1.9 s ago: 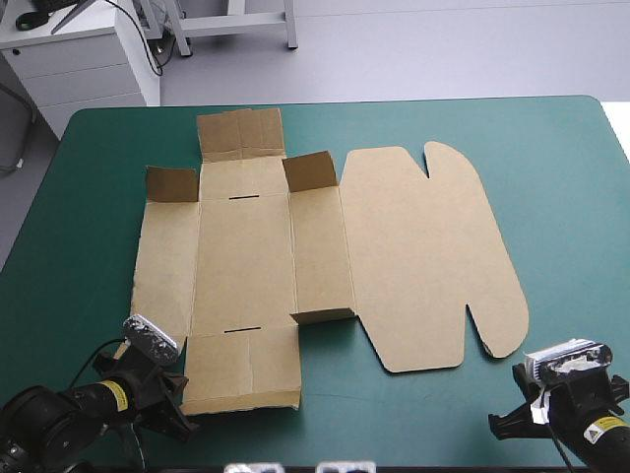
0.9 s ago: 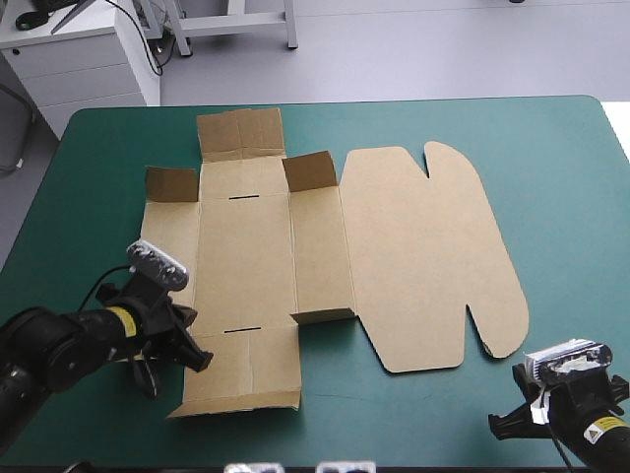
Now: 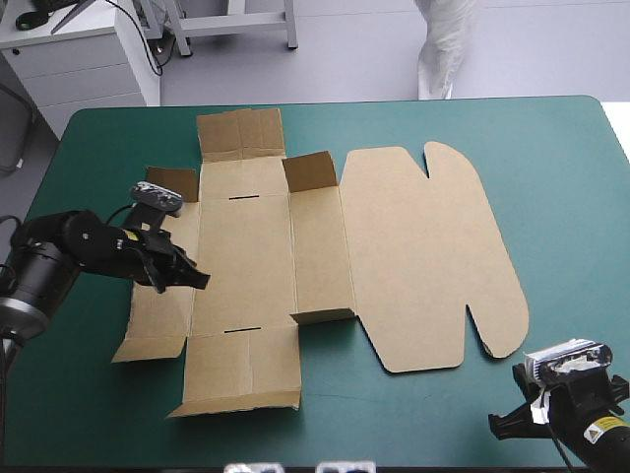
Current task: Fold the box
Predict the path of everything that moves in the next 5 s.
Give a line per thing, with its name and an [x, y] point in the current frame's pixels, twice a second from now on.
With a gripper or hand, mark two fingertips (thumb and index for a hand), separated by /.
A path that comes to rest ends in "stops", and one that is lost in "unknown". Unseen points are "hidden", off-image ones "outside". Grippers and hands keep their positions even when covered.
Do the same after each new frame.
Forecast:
brown cardboard box: [321, 258] [321, 258] [321, 258] [321, 258] [321, 258] [321, 258] [324, 257] [338, 258] [353, 258] [373, 263] [352, 300]
left gripper: [190, 261]/[192, 266] [135, 262]/[135, 269] [103, 259]/[98, 275] [122, 273]/[107, 286] [140, 287]/[124, 303] [163, 293]/[148, 311] [184, 293]/[179, 299] [194, 275]/[190, 280] [207, 251]/[203, 256] [246, 199]/[242, 200] [288, 188]/[288, 182]
passer-by's hand: outside [325, 22]/[329, 29] [228, 58]/[236, 68] outside outside outside outside outside outside outside outside

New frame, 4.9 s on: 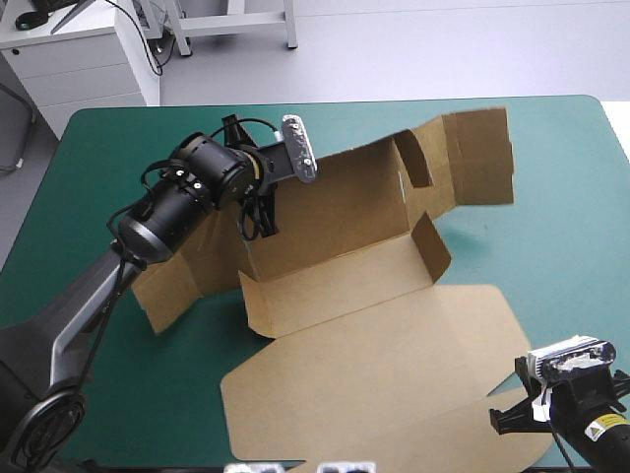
brown cardboard box: [351, 299] [354, 309] [356, 318] [355, 320] [354, 322] [354, 321] [355, 319] [354, 319] [351, 320] [344, 323] [343, 323]
left gripper: [285, 187]/[285, 181] [299, 192]/[299, 186] [304, 206]/[304, 199] [307, 208]/[307, 201] [310, 210]/[310, 203] [311, 213]/[311, 206] stops
right gripper: [517, 360]/[558, 348] [517, 359]/[558, 347] [518, 355]/[559, 344] [520, 301]/[555, 289] [523, 248]/[550, 234] [507, 202]/[524, 184] [479, 161]/[485, 138] [478, 179]/[484, 160] [476, 207]/[480, 193] [469, 249]/[471, 241] [458, 271]/[462, 254]

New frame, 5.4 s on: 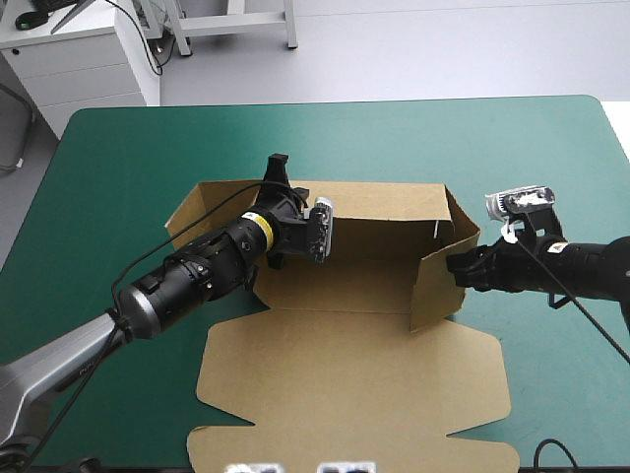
right gripper: [448, 262]/[462, 251] [440, 272]/[460, 262] [438, 273]/[459, 263] [438, 278]/[458, 265] [448, 275]/[464, 264] [464, 265]/[478, 255] [482, 253]/[495, 243] [470, 204]/[485, 191] [463, 182]/[474, 168] [464, 196]/[472, 183] [458, 224]/[465, 215]

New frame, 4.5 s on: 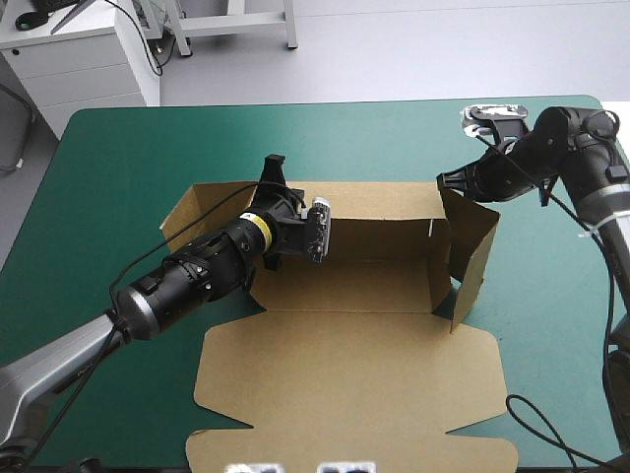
left gripper: [307, 217]/[307, 210] [307, 217]/[307, 210] [307, 217]/[307, 210] [307, 217]/[307, 210] [307, 218]/[307, 211] [309, 222]/[309, 214] [311, 225]/[311, 218] [316, 244]/[317, 221] [320, 264]/[323, 224] [320, 281]/[323, 235] [275, 252]/[274, 230]
right gripper: [464, 196]/[471, 183] [458, 224]/[464, 215] [454, 251]/[459, 244] [444, 267]/[454, 258] [425, 270]/[446, 258] [417, 270]/[441, 257] [410, 270]/[435, 256] [415, 265]/[435, 254] [421, 259]/[436, 251] [426, 254]/[437, 248] [427, 252]/[438, 246]

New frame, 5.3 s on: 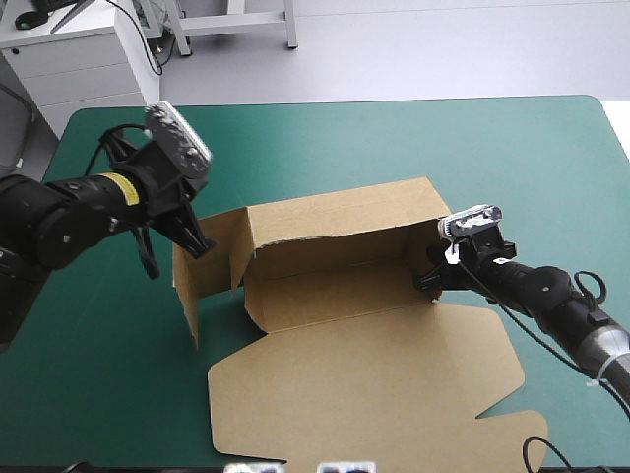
brown cardboard box: [350, 328] [353, 331] [355, 321] [372, 313] [377, 316] [371, 312] [371, 312] [367, 314] [363, 316] [371, 285] [379, 255]
left gripper: [200, 181]/[196, 176] [93, 202]/[91, 183] [113, 229]/[111, 224] [106, 222]/[105, 216] [105, 219]/[104, 213] [106, 222]/[105, 216] [108, 221]/[107, 215] [109, 221]/[108, 215] [109, 221]/[108, 215] [108, 211]/[106, 205] [107, 201]/[105, 196]
right gripper: [427, 252]/[438, 246] [428, 253]/[438, 247] [437, 241]/[446, 236] [451, 238]/[460, 235] [441, 226]/[450, 225] [432, 217]/[444, 215] [421, 196]/[449, 194] [418, 202]/[439, 200] [417, 212]/[427, 209] [448, 180]/[458, 177] [479, 149]/[489, 145]

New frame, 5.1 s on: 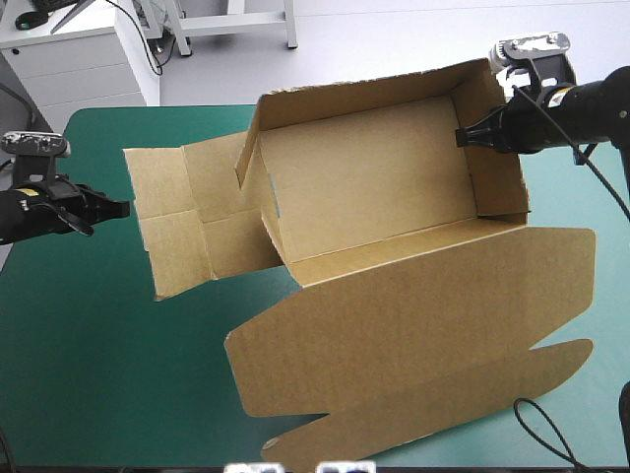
brown cardboard box: [380, 249] [381, 248] [393, 250] [399, 253] [387, 250] [375, 245] [370, 244] [367, 261] [366, 291] [364, 316] [360, 313]
left gripper: [106, 199]/[104, 194] [176, 191]/[176, 186] [227, 182]/[227, 177] [258, 175]/[258, 170] [270, 169]/[269, 172] [280, 169]/[273, 179] [294, 163]/[273, 176] [289, 168]/[267, 179] [285, 194]/[268, 200] [288, 215]/[271, 220] [292, 200]/[264, 211]
right gripper: [484, 143]/[494, 139] [484, 143]/[494, 139] [488, 142]/[498, 139] [488, 143]/[498, 140] [474, 144]/[484, 141] [463, 143]/[473, 141] [459, 142]/[469, 140] [453, 160]/[463, 159] [441, 186]/[451, 185] [426, 203]/[441, 201] [413, 192]/[450, 189]

